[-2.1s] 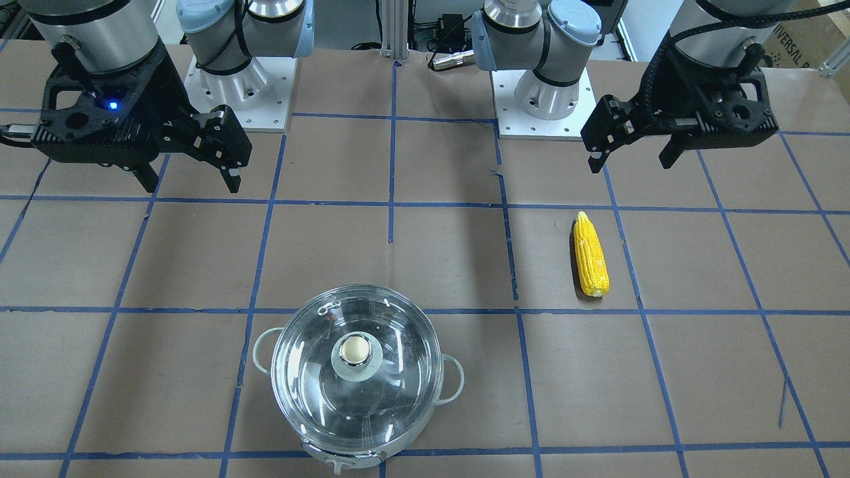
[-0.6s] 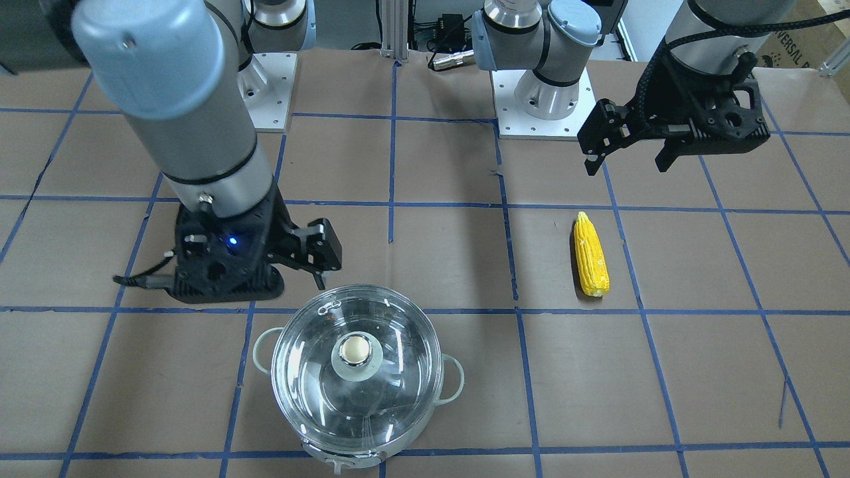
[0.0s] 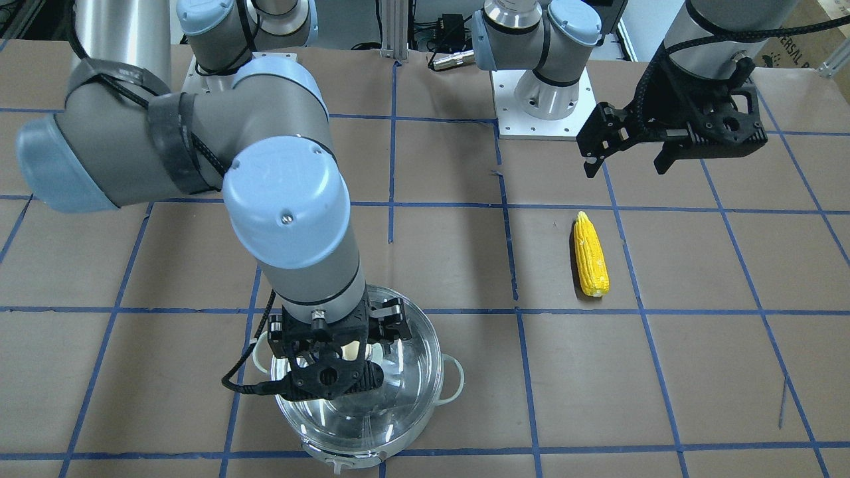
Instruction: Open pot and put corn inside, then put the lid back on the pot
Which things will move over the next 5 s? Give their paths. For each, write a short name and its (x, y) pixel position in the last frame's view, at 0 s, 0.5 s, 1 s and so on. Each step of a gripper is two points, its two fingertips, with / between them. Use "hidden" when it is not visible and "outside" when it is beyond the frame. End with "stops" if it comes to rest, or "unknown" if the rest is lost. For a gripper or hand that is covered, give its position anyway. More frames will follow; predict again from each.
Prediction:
glass pot lid: (356, 366) (356, 366) (356, 366) (356, 366) (356, 366) (355, 365) (319, 372) (221, 377) (154, 382) (151, 388) (148, 394)
robot's left gripper: (656, 171)/(590, 173) (655, 172)/(589, 174) (655, 172)/(589, 174) (654, 172)/(589, 175) (654, 172)/(589, 175) (655, 171)/(590, 174) (652, 176)/(587, 175) (649, 211)/(592, 206) (631, 243)/(581, 238) (621, 263)/(575, 258) (609, 275)/(573, 271)
robot's right gripper: (389, 349)/(322, 359) (386, 345)/(326, 354) (384, 342)/(327, 351) (385, 346)/(328, 354) (376, 351)/(337, 356) (373, 354)/(339, 359) (356, 349)/(319, 355) (208, 351)/(160, 358) (129, 370)/(83, 373) (148, 397)/(106, 399) (147, 400)/(106, 401)

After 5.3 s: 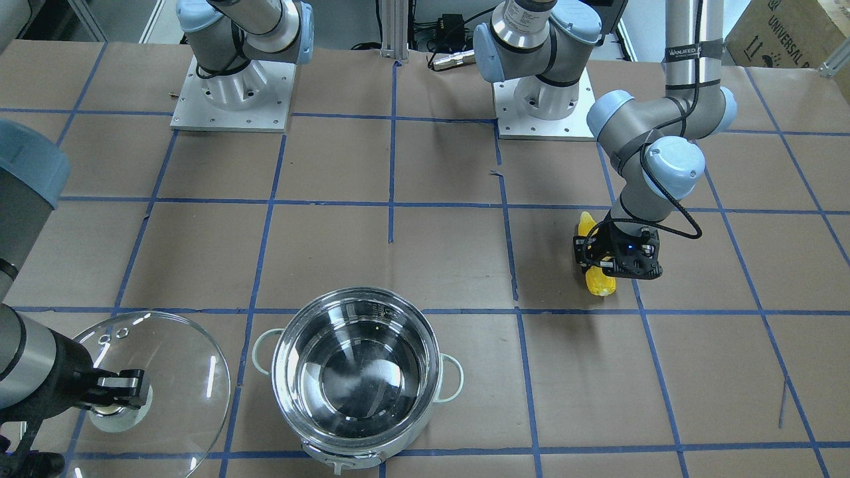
glass pot lid: (146, 397) (146, 397) (146, 397) (145, 397) (145, 398) (144, 398) (143, 398) (142, 397) (162, 397) (185, 397) (210, 397)
yellow corn cob: (594, 255) (556, 270) (518, 285) (472, 310) (423, 339) (375, 367) (365, 376) stops
robot's left gripper: (603, 274)/(582, 272) (586, 275)/(571, 274) (544, 298)/(526, 297) (455, 347)/(435, 345) (388, 383)/(368, 381) (384, 389)/(350, 385) (406, 385)/(341, 379) (496, 339)/(430, 335) (601, 246)/(535, 247) (628, 211)/(559, 212) (628, 203)/(559, 200)
robot's right gripper: (140, 401)/(98, 402) (135, 400)/(93, 401) (136, 400)/(95, 401) (136, 401)/(94, 402) (134, 401)/(92, 402) (133, 402)/(92, 403) (132, 401)/(90, 402) (133, 400)/(90, 401) (128, 397)/(85, 398) (131, 395)/(87, 396) (225, 387)/(183, 390)

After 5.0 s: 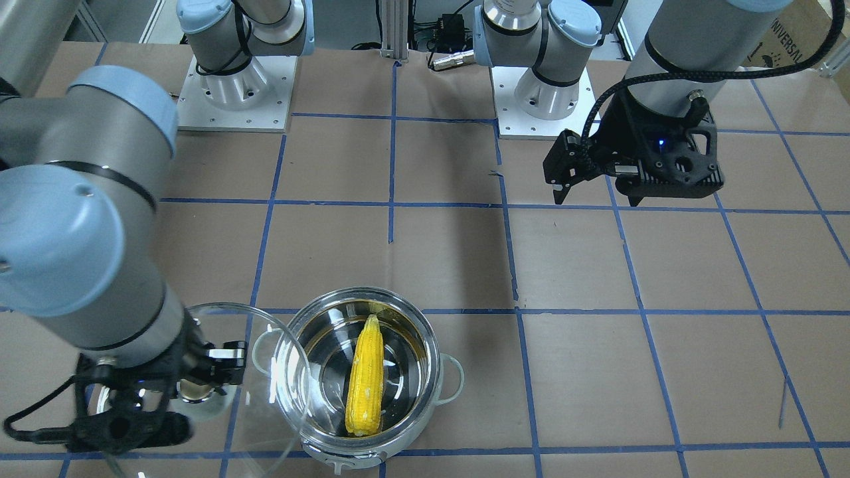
glass pot lid: (206, 397) (281, 397) (335, 397) (341, 396) (347, 396) (345, 393) (349, 389) (352, 385) stops
robot's left gripper: (627, 203)/(558, 201) (638, 203)/(570, 202) (637, 205)/(570, 204) stops
robot's right gripper: (217, 387)/(174, 390) (335, 385)/(297, 388) (358, 387)/(321, 390) (363, 385)/(327, 388) (365, 383)/(330, 386) (364, 381)/(329, 384) (371, 375)/(336, 377) (371, 370)/(336, 372) (370, 367)/(335, 369) stops

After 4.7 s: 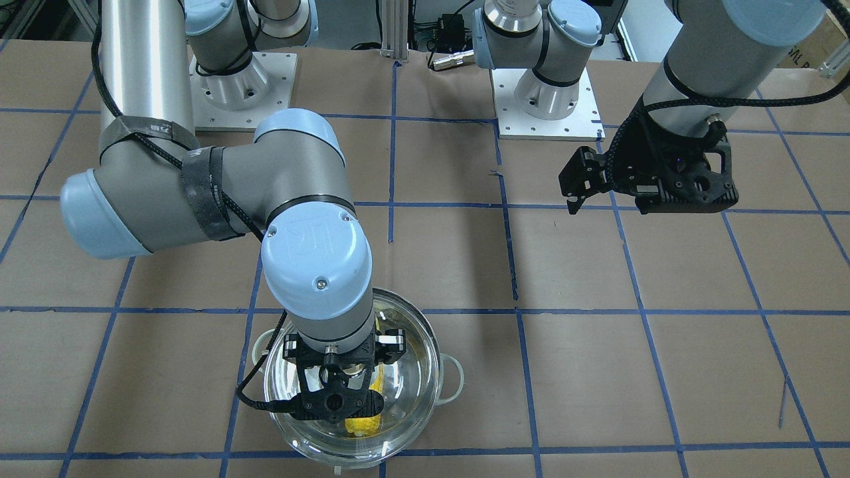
glass pot lid: (352, 380) (352, 380) (353, 379) (354, 378) (354, 377) (355, 376) (356, 374) (355, 365) stops
robot's right gripper: (370, 364)/(336, 365) (371, 364)/(337, 365) (374, 361)/(340, 361) (377, 358)/(342, 358) (374, 357)/(339, 358) (370, 363)/(336, 363) (374, 355)/(340, 356) (373, 347)/(339, 348) stops

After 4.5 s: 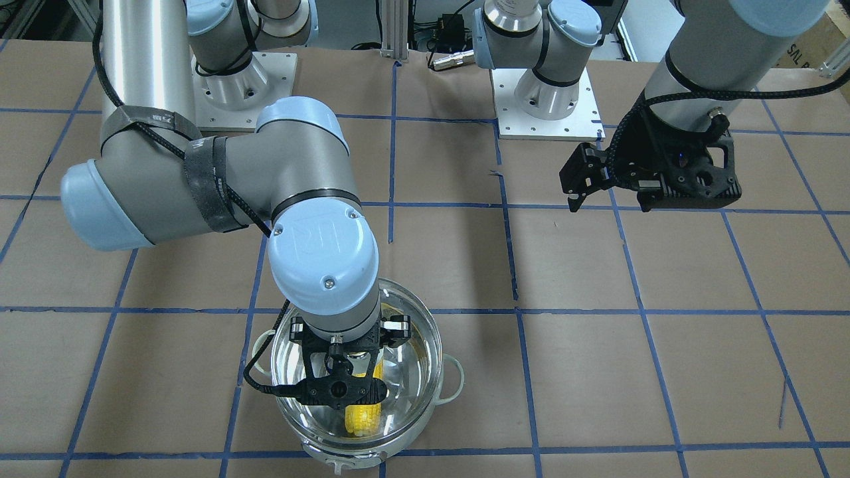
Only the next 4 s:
robot's right gripper: (376, 346)/(342, 347) (375, 349)/(341, 349) (374, 354)/(338, 354) (384, 367)/(318, 368) (373, 369)/(304, 369) (308, 356)/(232, 358) (250, 276)/(172, 280) (229, 201)/(155, 203) (236, 189)/(167, 190)

